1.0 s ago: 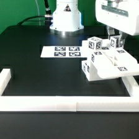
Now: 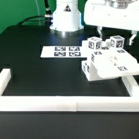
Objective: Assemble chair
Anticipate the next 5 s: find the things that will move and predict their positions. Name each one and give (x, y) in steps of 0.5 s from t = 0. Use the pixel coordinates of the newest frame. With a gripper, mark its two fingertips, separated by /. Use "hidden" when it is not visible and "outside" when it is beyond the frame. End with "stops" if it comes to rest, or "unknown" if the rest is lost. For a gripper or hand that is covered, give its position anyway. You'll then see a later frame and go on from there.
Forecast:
white chair nut: (117, 42) (117, 42) (117, 42) (117, 42) (116, 42) (117, 42) (117, 42) (118, 42) (119, 42) stops
gripper: (106, 41)/(127, 44) (106, 42)/(128, 43) (108, 43)/(125, 42) (112, 42)/(122, 43) (112, 42)/(122, 43) (113, 41)/(122, 44) (115, 41)/(122, 44) (117, 41)/(123, 44) (111, 40)/(128, 45) (108, 41)/(130, 44) (108, 42)/(130, 43)

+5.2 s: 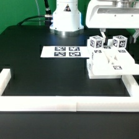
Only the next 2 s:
white chair assembly: (111, 59) (110, 59) (109, 58) (103, 57) (102, 57)
gripper: (108, 42)/(130, 43) (112, 43)/(125, 42) (114, 42)/(124, 42) (114, 42)/(124, 43) (109, 41)/(129, 44)

